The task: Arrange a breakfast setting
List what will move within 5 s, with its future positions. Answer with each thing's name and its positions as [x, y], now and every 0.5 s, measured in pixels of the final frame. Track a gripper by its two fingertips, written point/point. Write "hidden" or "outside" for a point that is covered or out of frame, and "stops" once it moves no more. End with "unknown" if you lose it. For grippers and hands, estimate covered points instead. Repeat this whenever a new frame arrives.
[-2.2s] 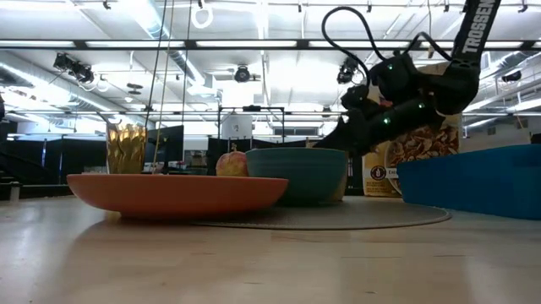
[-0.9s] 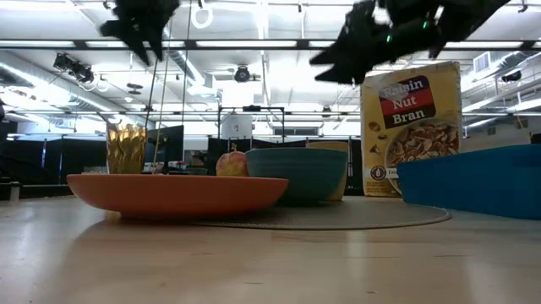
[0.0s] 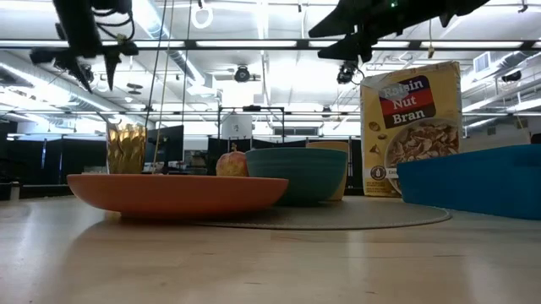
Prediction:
amber textured glass: [126, 165] [126, 165] [117, 164] [108, 164] stops
robot's left gripper: [94, 93]/[112, 90] [95, 114]/[113, 110] [104, 116]/[113, 113] [124, 107]/[125, 107] [140, 57]/[140, 56] outside outside outside outside outside outside
robot's right gripper: [310, 34]/[319, 55] [310, 33]/[319, 55] [310, 34]/[319, 55] [310, 36]/[319, 54] [308, 28]/[316, 44] outside outside outside outside outside outside

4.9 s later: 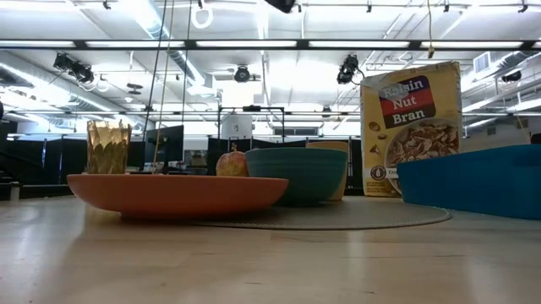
metal spoon: hidden [376, 105] [387, 151] [393, 175] [396, 191] [399, 203] stops
robot's right gripper: outside [383, 76]/[384, 76] [391, 144]/[393, 144] [383, 188]/[386, 188] [376, 191]/[390, 190] [449, 31]/[465, 36] outside outside outside outside outside

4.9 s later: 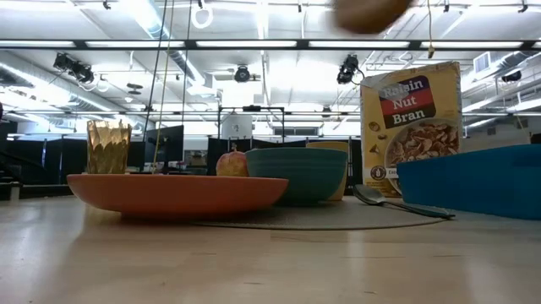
brown bagel: [372, 3] [167, 97] [172, 160] hidden hidden hidden hidden hidden hidden hidden hidden
yellow Raisin Nut Bran cereal box: [412, 133] [412, 133] [412, 133] [412, 133] [412, 133] [412, 133] [412, 133] [410, 132] [411, 103] [388, 62] [370, 47]
robot's left gripper: outside outside outside outside outside outside outside [255, 35]/[256, 15] [274, 50]/[277, 27] [299, 49]/[307, 28] [312, 30]/[319, 14]
robot's right gripper: outside [200, 82]/[200, 81] [218, 154]/[215, 149] [264, 103]/[253, 94] [331, 33]/[342, 37] [377, 53]/[387, 54] [379, 82]/[387, 83] [375, 96]/[377, 97] [382, 67]/[382, 67] [368, 14]/[368, 14] outside

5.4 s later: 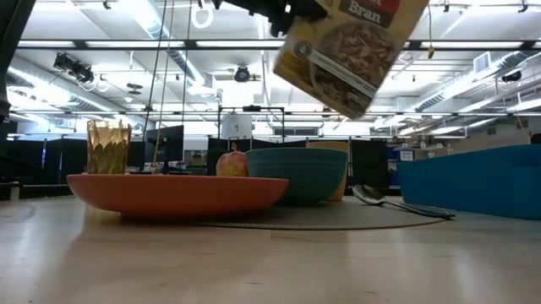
yellow Raisin Nut Bran cereal box: [355, 35] [350, 30] [330, 8] hidden hidden hidden hidden hidden hidden [399, 7] [396, 30]
robot's left gripper: [316, 24]/[324, 10] [325, 8]/[328, 1] outside outside outside outside outside outside outside outside outside
robot's right gripper: outside outside outside outside outside outside outside outside outside outside [455, 6]/[440, 24]

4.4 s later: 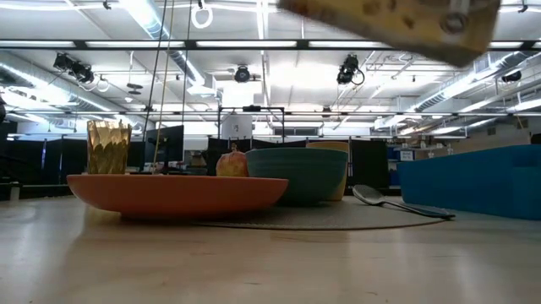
yellow Raisin Nut Bran cereal box: [399, 2] [398, 25] [385, 47] [373, 53] [361, 59] [346, 62] [334, 68] [319, 72] [328, 68] [326, 65] [322, 63]
robot's right gripper: outside [460, 2]/[444, 21] [439, 13]/[426, 27] [422, 8]/[407, 21] [411, 9]/[397, 20] [399, 5]/[384, 15] [386, 5]/[371, 14] [373, 4]/[358, 12] outside/[364, 4] outside/[364, 2] outside

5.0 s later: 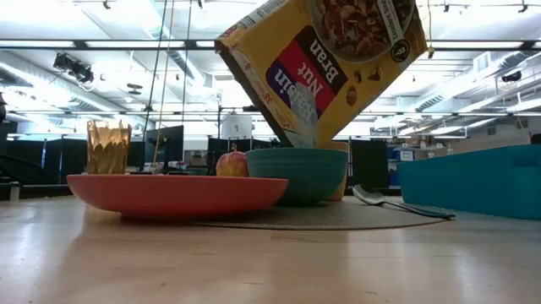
yellow Raisin Nut Bran cereal box: [322, 63] [327, 64] [332, 65] [346, 56] [340, 55] [337, 60] [336, 57] [328, 44] [331, 45] [337, 51] hidden
robot's right gripper: outside outside outside outside outside outside outside/[383, 1] outside outside outside/[380, 2] outside/[409, 4]

